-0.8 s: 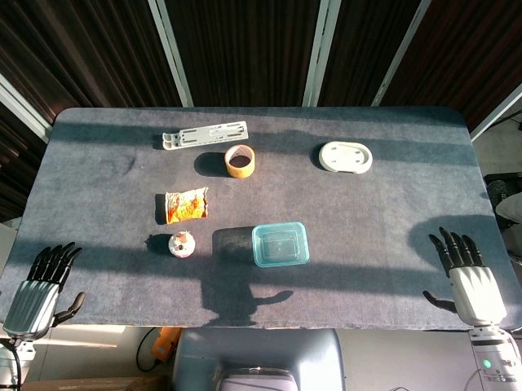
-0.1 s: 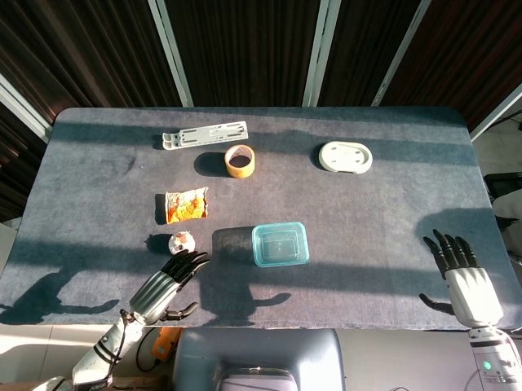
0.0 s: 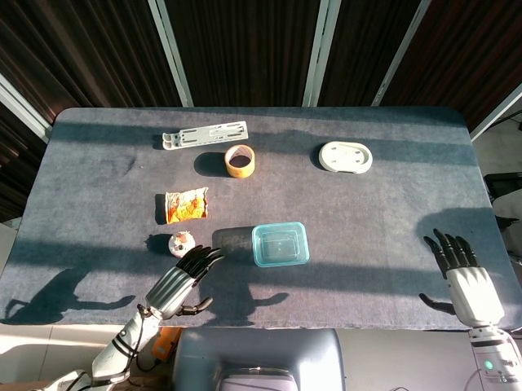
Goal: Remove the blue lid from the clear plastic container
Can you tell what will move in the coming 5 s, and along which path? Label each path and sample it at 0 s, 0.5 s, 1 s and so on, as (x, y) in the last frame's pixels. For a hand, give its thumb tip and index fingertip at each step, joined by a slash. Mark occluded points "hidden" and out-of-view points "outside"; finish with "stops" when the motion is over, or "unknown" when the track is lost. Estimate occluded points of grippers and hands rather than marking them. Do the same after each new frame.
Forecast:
blue plastic lid: (281, 244) (281, 244) (281, 244) (281, 243) (284, 242) (282, 260) (282, 264) stops
clear plastic container: (281, 246) (281, 246) (281, 246) (281, 245) (284, 244) (282, 261) (282, 266) stops
left robot hand: (211, 299)/(224, 256) (253, 279)/(266, 239) (261, 273)/(274, 233) (267, 267)/(281, 227) (268, 264)/(280, 226) (265, 281)/(280, 244) (265, 286)/(280, 249) (265, 289)/(280, 253) stops
right robot hand: (420, 294)/(424, 236) (421, 290)/(425, 232) (422, 290)/(426, 232) (422, 291)/(425, 233) (415, 293)/(414, 235) (400, 293)/(394, 238) (349, 294)/(341, 260) (306, 295)/(297, 280) (297, 296)/(290, 286) (299, 296)/(293, 286) (300, 294)/(294, 284)

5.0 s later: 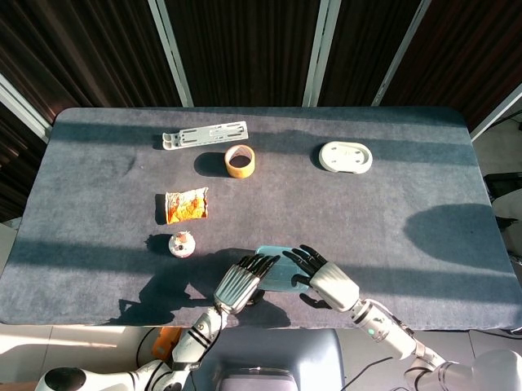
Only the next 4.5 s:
blue plastic lid: (282, 268) (282, 268) (284, 268) (285, 269) (287, 268) (288, 260) (292, 236) (322, 228) (343, 232) (344, 234)
left robot hand: (264, 290)/(280, 256) (263, 291)/(281, 258) (263, 292)/(281, 260) (263, 295)/(282, 263) (265, 298)/(283, 266) (261, 288)/(278, 255) (236, 269)/(249, 235) (201, 268)/(210, 230) (176, 273)/(182, 234) (123, 285)/(127, 243)
right robot hand: (300, 294)/(294, 284) (302, 292)/(295, 283) (303, 289)/(297, 278) (303, 285)/(299, 276) (300, 282)/(298, 275) (299, 277)/(296, 269) (304, 253)/(303, 247) (329, 243)/(323, 229) (351, 256)/(331, 223) (387, 279)/(373, 230)

